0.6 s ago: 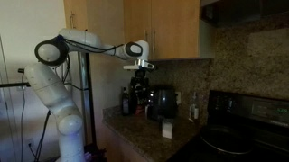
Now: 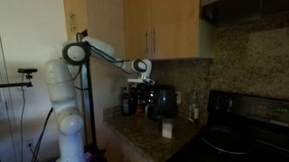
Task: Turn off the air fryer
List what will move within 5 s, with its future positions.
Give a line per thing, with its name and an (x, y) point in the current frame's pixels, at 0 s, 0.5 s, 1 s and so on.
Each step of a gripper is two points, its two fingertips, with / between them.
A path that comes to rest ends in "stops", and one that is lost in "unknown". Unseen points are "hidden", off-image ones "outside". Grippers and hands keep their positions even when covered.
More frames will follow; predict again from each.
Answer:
gripper: (142, 105)/(133, 103) (141, 106)/(133, 104) (142, 103)/(134, 101) (144, 98)/(136, 97) (145, 98)/(138, 97) (148, 99)/(140, 99) (148, 101)/(140, 100) (148, 102)/(140, 101) (147, 100)/(139, 99) (147, 99)/(139, 98) (147, 97)/(140, 96)

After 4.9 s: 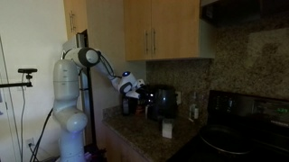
gripper: (147, 97)/(140, 96) (153, 103)/(146, 102) (153, 104)/(146, 103) (147, 99)/(140, 97) (147, 98)/(140, 96) (147, 98)/(140, 97) (147, 100)/(141, 98) (148, 101)/(141, 99) (148, 100)/(142, 98) (143, 105)/(137, 102) (131, 97)/(124, 94)

